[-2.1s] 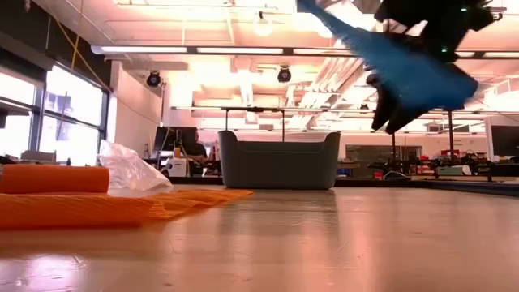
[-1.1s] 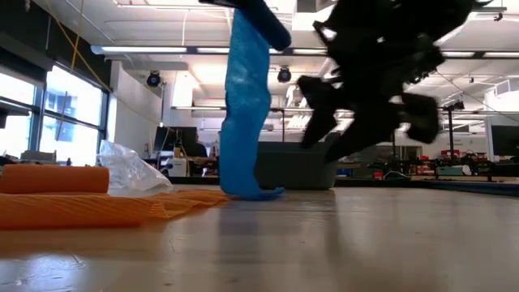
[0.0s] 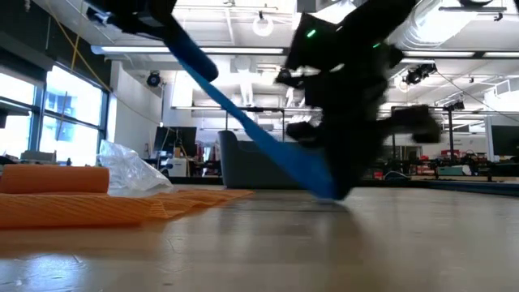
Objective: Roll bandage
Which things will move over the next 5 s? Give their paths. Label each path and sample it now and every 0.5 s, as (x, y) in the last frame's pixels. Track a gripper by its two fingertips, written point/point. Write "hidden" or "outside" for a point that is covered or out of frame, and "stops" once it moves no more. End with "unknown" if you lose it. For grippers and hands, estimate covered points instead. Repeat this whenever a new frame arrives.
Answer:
blue bandage: (247, 123) (243, 85) (264, 77) (282, 84) (301, 92) (320, 99) (316, 81) (312, 63) (308, 45) (301, 52) (295, 60)
orange bandage: (114, 201) (114, 201) (114, 201) (114, 200) (114, 198) (114, 196) (126, 189) (138, 182) (150, 174) (138, 182) (126, 190)
robot's left gripper: (187, 39)/(188, 39) (181, 54)/(181, 54) (181, 112)/(181, 112) (168, 118)/(168, 118) (197, 131)/(197, 131) (198, 160)/(198, 160) (212, 163)/(212, 163) (235, 99)/(235, 99) (233, 63)/(233, 63) (239, 102)/(239, 102) (249, 93)/(249, 93)
robot's right gripper: (342, 192)/(342, 192) (368, 98)/(368, 98) (373, 4)/(373, 4) (445, 2)/(445, 2) (448, 16)/(448, 16) (477, 7)/(477, 7) outside outside outside outside outside

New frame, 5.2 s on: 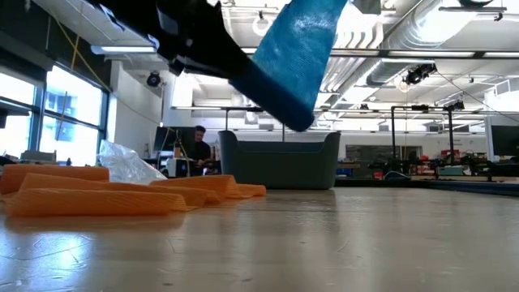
blue bandage: (292, 63) (295, 33) (294, 24) (289, 35) (301, 33) (336, 50) (350, 58) (346, 57) (341, 43) (334, 21) (312, 36)
robot's left gripper: (259, 75)/(259, 75) (270, 9)/(270, 9) outside outside outside outside outside outside outside outside outside
robot's right gripper: outside (285, 29)/(285, 29) (268, 82)/(268, 82) (270, 101)/(266, 104) (292, 95)/(280, 104) (361, 143)/(348, 153) (410, 165)/(404, 167) (388, 146)/(386, 151) (370, 132)/(367, 141) (349, 80)/(352, 84) (379, 65)/(367, 80)

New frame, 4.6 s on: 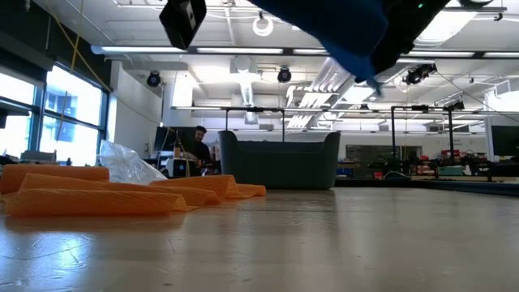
blue bandage: (332, 16) (307, 42) (285, 78) (285, 104) (312, 89) (315, 91) (313, 88) (313, 89) (313, 86) (317, 80) (319, 85)
robot's right gripper: (362, 73)/(358, 81) (374, 69)/(362, 82) (386, 47)/(368, 69) (444, 47)/(415, 68) (477, 50)/(429, 80) outside outside/(385, 11) outside/(407, 9) outside outside outside

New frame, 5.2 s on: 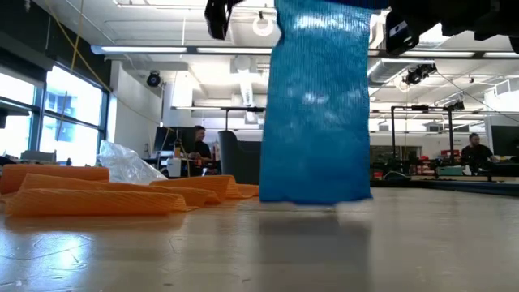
blue bandage: (319, 91) (332, 76) (387, 33) (414, 9) (376, 20) (370, 23) (385, 20) (354, 47) (358, 50) (361, 52) (359, 59)

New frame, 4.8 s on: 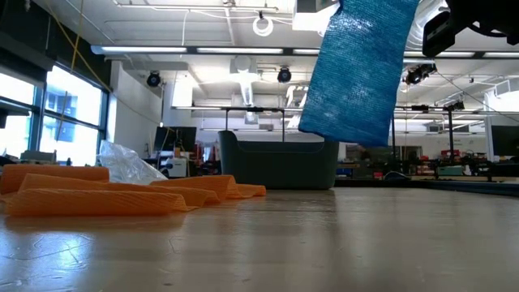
blue bandage: (358, 55) (359, 64) (360, 73) (360, 76) (360, 76) (359, 75) (335, 105) (311, 136) (291, 160) (293, 148) (317, 110)
robot's left gripper: outside outside outside (340, 22)/(340, 21) (344, 72)/(344, 72) (351, 19)/(352, 18) (292, 113)/(293, 112) (291, 114)/(292, 114) (286, 120)/(287, 119) (271, 100)/(272, 100) (234, 82)/(235, 82)
robot's right gripper: outside outside outside (430, 88)/(413, 98) (460, 87)/(436, 101) (466, 55)/(438, 73) (440, 67)/(416, 82) (354, 153)/(341, 153) (332, 216)/(317, 213) (359, 220)/(358, 220) (456, 158)/(456, 158)

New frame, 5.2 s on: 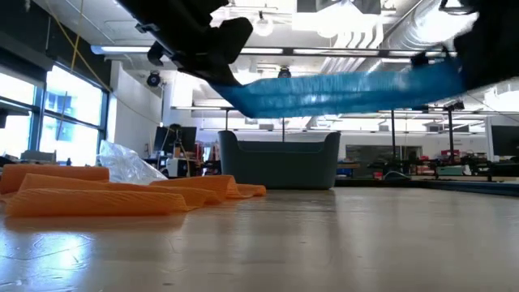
blue bandage: (328, 92) (345, 66) (363, 85) (370, 106) (374, 123) (377, 131) (386, 125) (393, 154) (381, 143) (368, 124) (362, 114)
robot's left gripper: (231, 82)/(232, 82) (234, 80)/(235, 80) (281, 114)/(282, 114) (305, 142)/(307, 141) (303, 148)/(311, 147) (304, 156)/(317, 153) (309, 149)/(325, 140) (321, 133)/(337, 121) (314, 143)/(330, 133) stops
robot's right gripper: (476, 77)/(476, 77) outside outside (440, 2)/(440, 2) (430, 55)/(430, 55) (420, 60)/(420, 60) (457, 57)/(457, 57) (489, 131)/(489, 131) (454, 117)/(454, 117) (403, 44)/(403, 44) (400, 25)/(400, 25)

